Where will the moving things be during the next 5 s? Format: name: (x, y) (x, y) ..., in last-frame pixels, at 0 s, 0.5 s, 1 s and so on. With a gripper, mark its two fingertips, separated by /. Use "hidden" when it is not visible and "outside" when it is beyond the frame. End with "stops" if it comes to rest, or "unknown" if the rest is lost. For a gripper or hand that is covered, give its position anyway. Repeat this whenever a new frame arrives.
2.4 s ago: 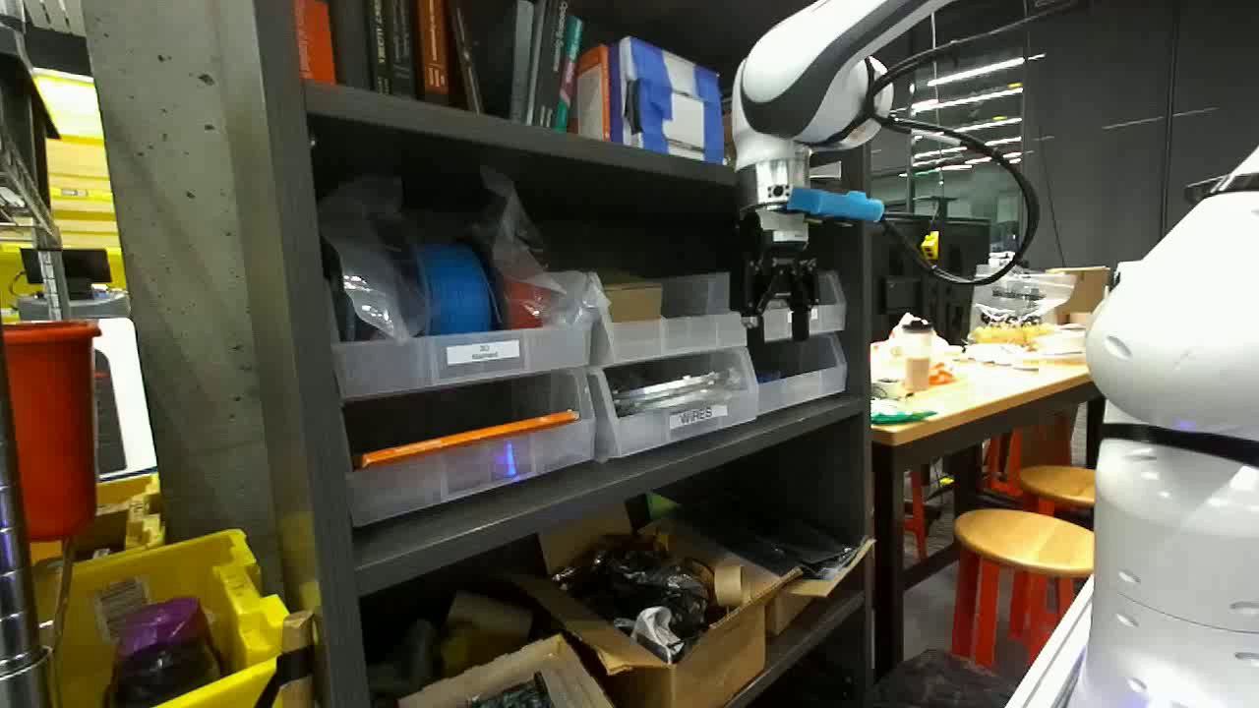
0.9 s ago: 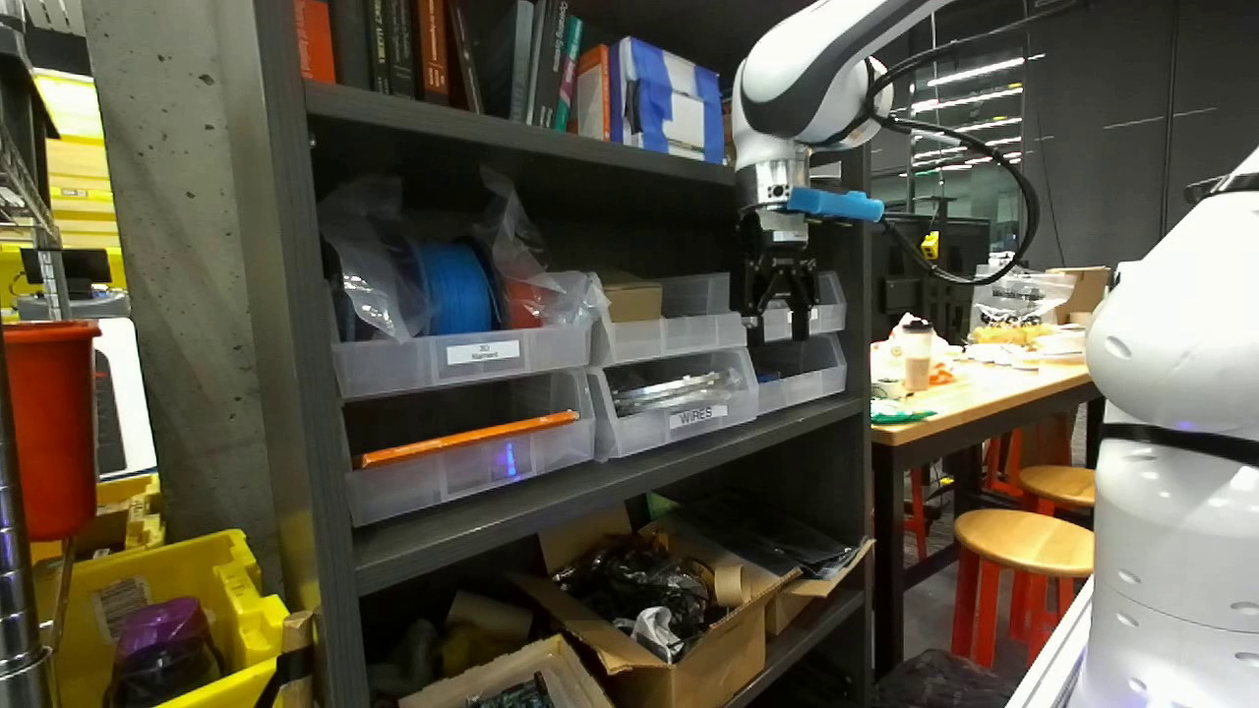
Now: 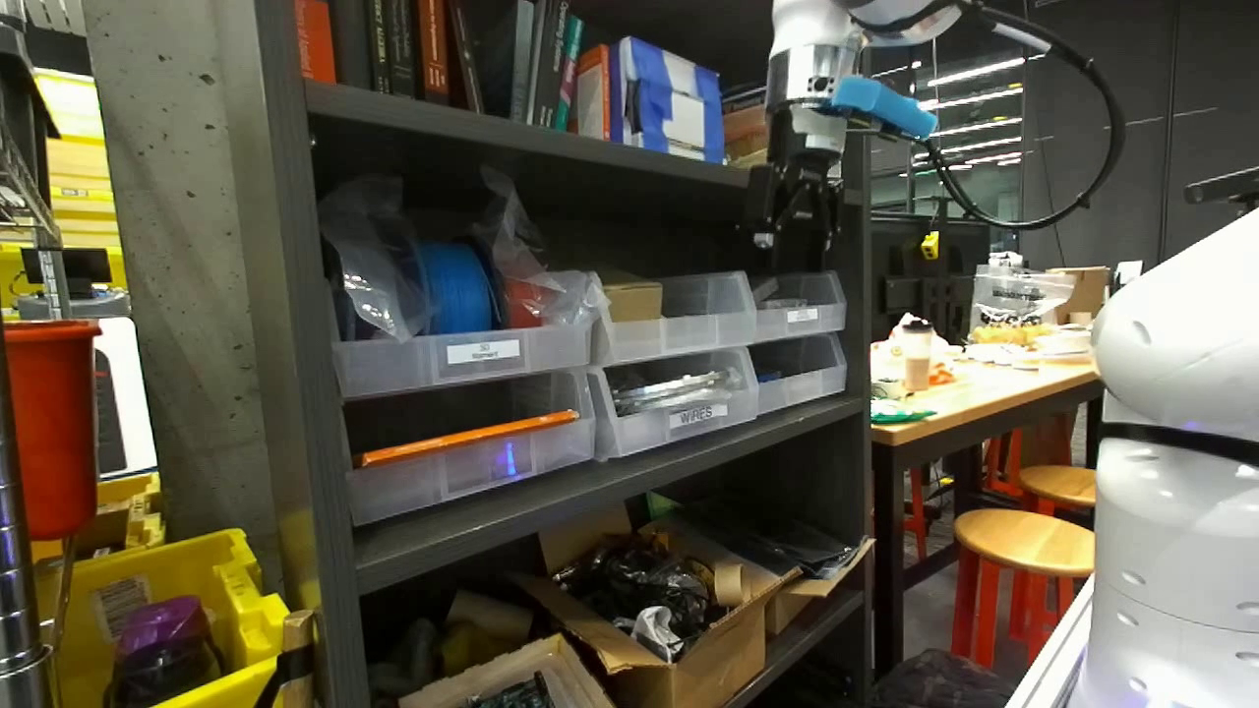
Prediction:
gripper: (812, 275)/(769, 273) (774, 216)/(726, 205) (724, 154)/(670, 131) (715, 137)/(661, 110) (715, 137)/(661, 110) (715, 137)/(661, 110) (689, 96)/(632, 62) (675, 82)/(618, 42) stops

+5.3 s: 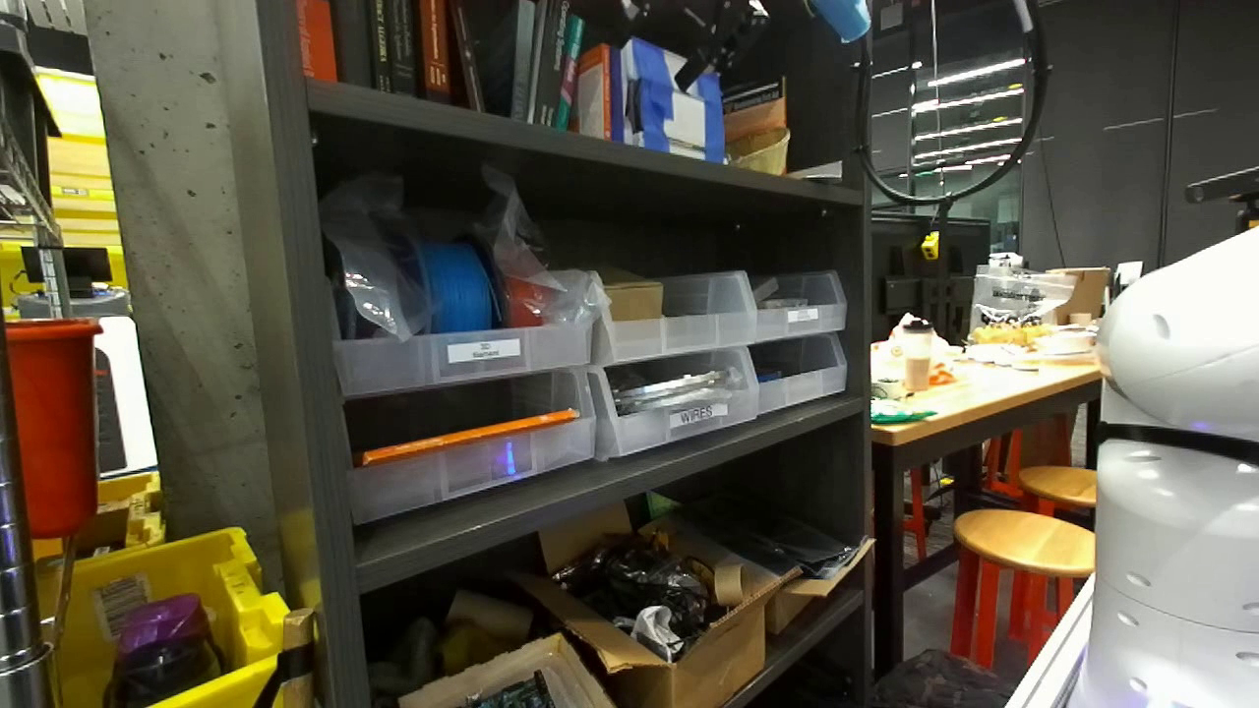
gripper: (676, 86)/(618, 46) (687, 115)/(628, 82) (703, 128)/(642, 100) (700, 162)/(638, 144) (692, 216)/(627, 206) (712, 247)/(643, 241) (715, 240)/(646, 235) (745, 226)/(680, 221) (752, 214)/(689, 207) (762, 230)/(699, 223) (784, 237)/(724, 228)

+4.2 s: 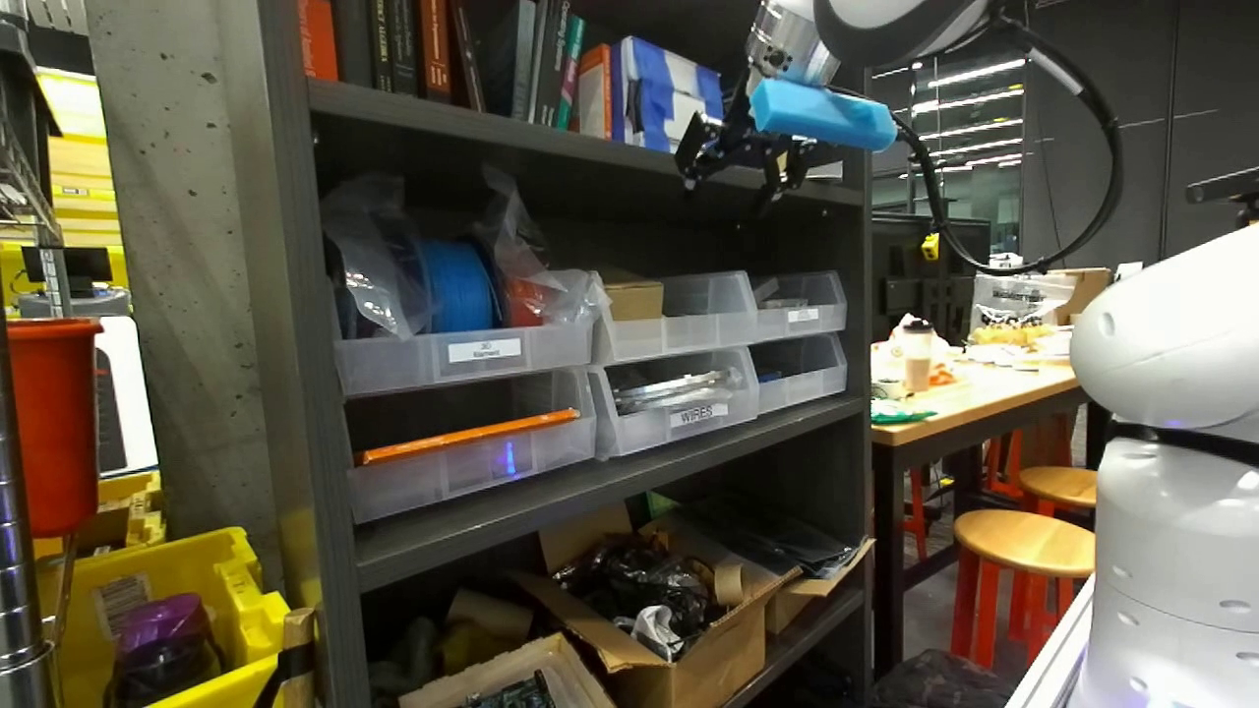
gripper: (753, 215)/(690, 207) (773, 241)/(712, 234) (788, 235)/(730, 225) (807, 253)/(749, 241) (819, 245)/(763, 235) (837, 247)/(781, 240) (838, 267)/(783, 259) (836, 270)/(782, 262) (809, 259)/(758, 249) (804, 268)/(754, 256) (811, 281)/(763, 268)

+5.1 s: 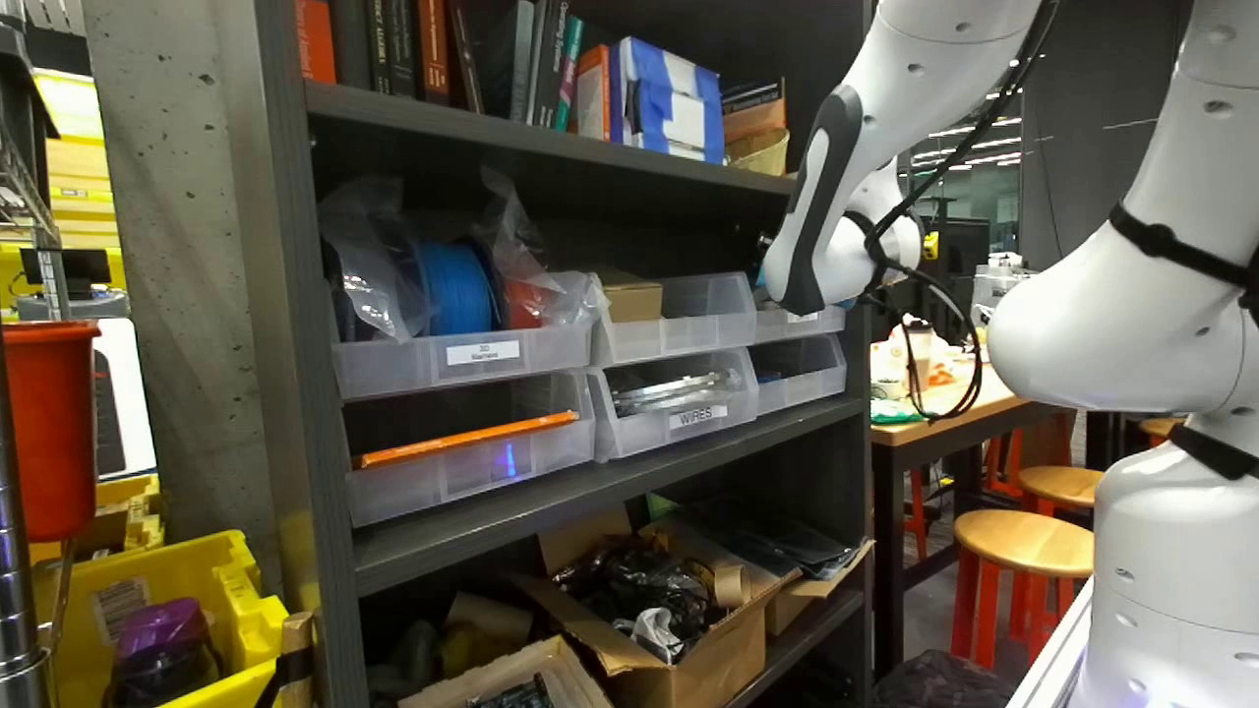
gripper: (810, 283)/(762, 270) (797, 278)/(750, 262) (809, 271)/(762, 254) (809, 269)/(763, 252) (812, 284)/(767, 265) (807, 283)/(763, 263) (803, 282)/(760, 260) (809, 285)/(767, 263) (787, 282)/(746, 262) (789, 292)/(748, 273) (783, 299)/(742, 280)

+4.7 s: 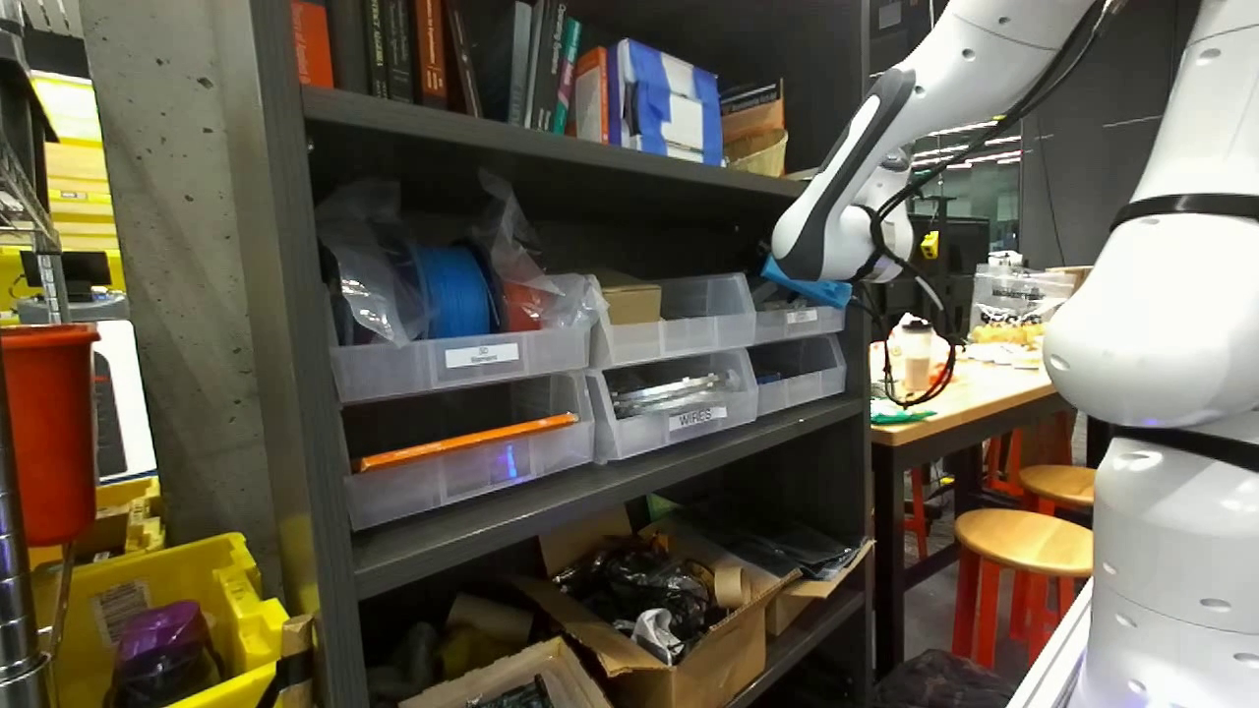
gripper: (789, 297)/(748, 279) (781, 297)/(740, 279) (781, 298)/(741, 280) (777, 296)/(754, 286) (760, 287)/(755, 285) (763, 288)/(760, 287) (799, 303)/(773, 293) (813, 281)/(770, 264) (806, 260)/(764, 244) (807, 262)/(766, 248) (826, 271)/(783, 257)

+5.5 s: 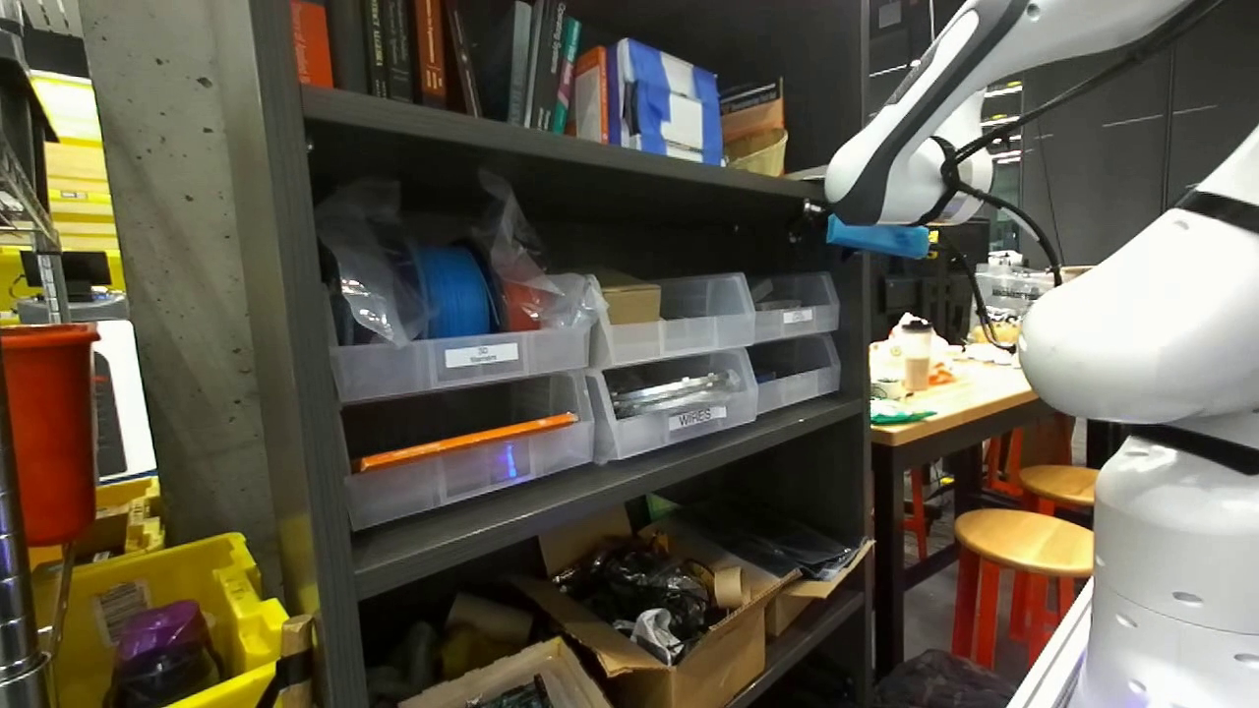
gripper: (842, 257)/(794, 249) (863, 200)/(810, 194) (890, 136)/(832, 128) (892, 118)/(834, 102) (874, 101)/(819, 80) (859, 109)/(806, 86) (856, 112)/(802, 90) (847, 102)/(795, 79) (831, 113)/(781, 91) (818, 133)/(770, 112) (811, 141)/(764, 121)

